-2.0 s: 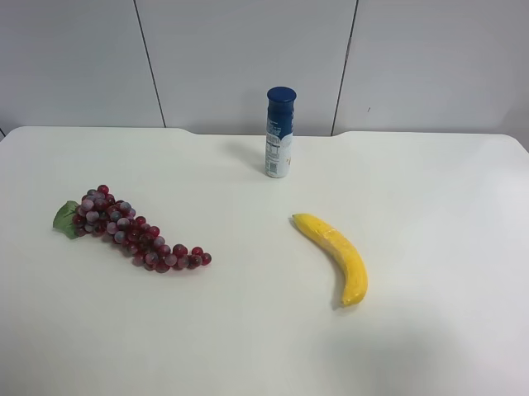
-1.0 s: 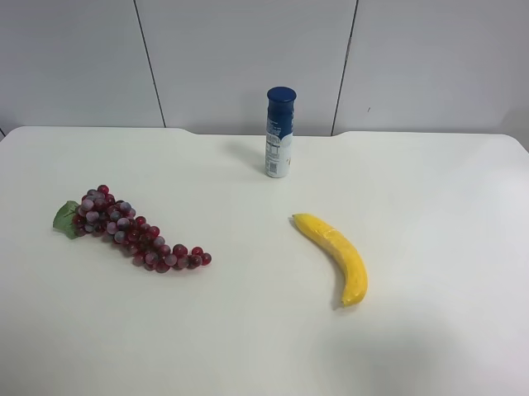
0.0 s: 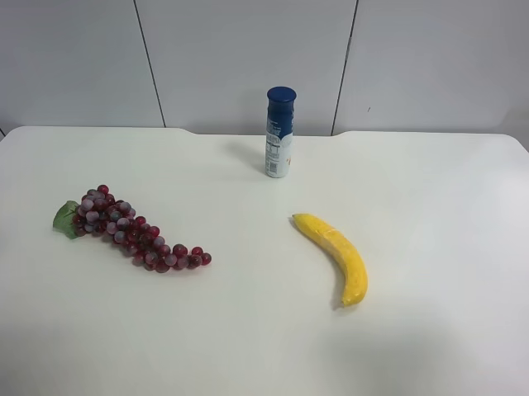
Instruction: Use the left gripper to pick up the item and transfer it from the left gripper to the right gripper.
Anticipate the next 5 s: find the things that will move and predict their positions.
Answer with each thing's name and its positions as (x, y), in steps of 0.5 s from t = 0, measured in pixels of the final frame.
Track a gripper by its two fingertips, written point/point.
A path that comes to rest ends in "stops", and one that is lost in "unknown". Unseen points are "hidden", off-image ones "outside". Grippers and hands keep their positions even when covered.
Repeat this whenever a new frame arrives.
bunch of red grapes: (129, 231) (129, 231) (129, 231) (129, 231) (129, 231) (129, 231) (128, 232) (127, 233) (125, 225) (122, 210) (117, 197)
left gripper: outside (0, 225)/(69, 180) (47, 237)/(114, 194) (72, 248)/(132, 203) (111, 269)/(166, 221) (133, 287)/(183, 240) (144, 284)/(178, 247) (153, 273)/(164, 254) (152, 258)/(161, 238) (130, 219)/(139, 202) (95, 186)/(108, 170)

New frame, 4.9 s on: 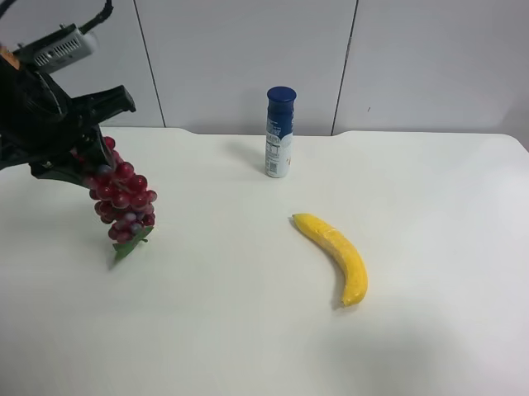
bunch of red grapes: (121, 196) (95, 198) (116, 198) (172, 201) (230, 236) (252, 218) (251, 216) (252, 217) (260, 206) (264, 181) (264, 181)
left gripper: (98, 186)/(111, 169) (83, 183)/(96, 171) (103, 199)/(112, 186) (139, 206)/(149, 191) (198, 228)/(208, 213) (222, 201)/(232, 188) (224, 190)/(234, 178) (228, 190)/(237, 176) (235, 178)/(244, 166) (240, 164)/(250, 153) (241, 163)/(251, 152)
right gripper: outside outside outside outside outside outside outside outside (524, 249)/(527, 180) (399, 231)/(449, 160) (301, 250)/(342, 169)

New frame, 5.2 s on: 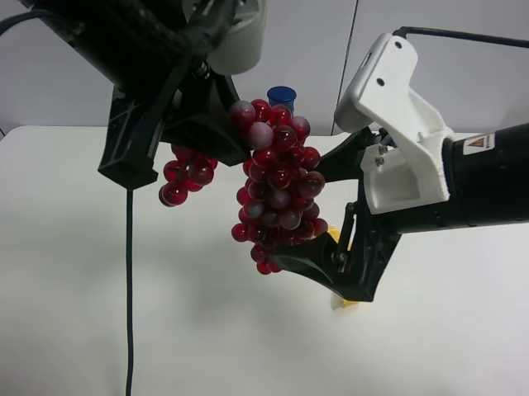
bunch of red grapes: (264, 181) (269, 181) (273, 176) (262, 182) (256, 200) (250, 216) stops
left gripper: (241, 163)/(251, 152) (254, 164)/(263, 151) (271, 163)/(279, 150) (270, 167)/(277, 138) (268, 179)/(271, 110) (255, 182)/(252, 80) (164, 120)/(136, 35) (48, 82)/(0, 10) outside outside outside
right gripper: (269, 257)/(308, 172) (254, 250)/(294, 169) (251, 242)/(285, 177) (261, 221)/(276, 195) (262, 217)/(272, 198) stops

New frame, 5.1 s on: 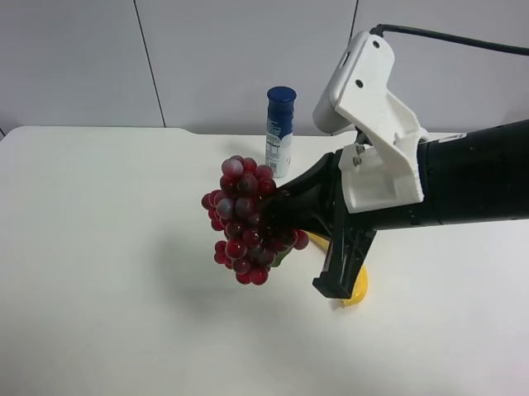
bunch of red grapes: (249, 219) (249, 218) (243, 187) (265, 164) (353, 161) (428, 163) (460, 175) (428, 179) (405, 159) (395, 182) (394, 202)
right gripper: (263, 214)/(269, 200) (263, 212)/(269, 199) (257, 180)/(265, 168) (276, 156)/(282, 143) (360, 150)/(360, 136) (443, 142)/(439, 131) (479, 153)/(473, 143) (443, 160)/(434, 154) (417, 144)/(409, 140) (412, 175)/(404, 172) (419, 191)/(404, 193)

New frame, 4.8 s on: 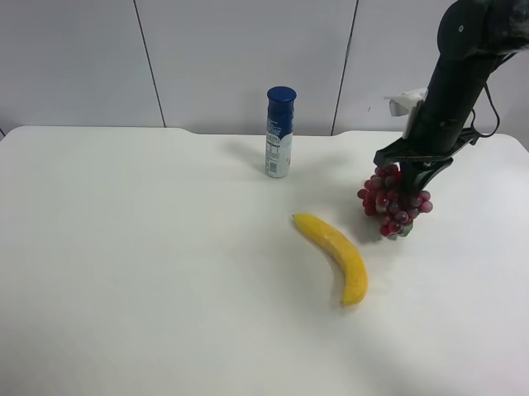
bunch of red grapes: (393, 200) (393, 205) (373, 208) (362, 211) stops
right gripper: (412, 195)/(404, 192) (428, 185)/(403, 193) (443, 174)/(397, 188) (457, 162)/(398, 180) (463, 156)/(402, 173) outside outside outside outside outside outside

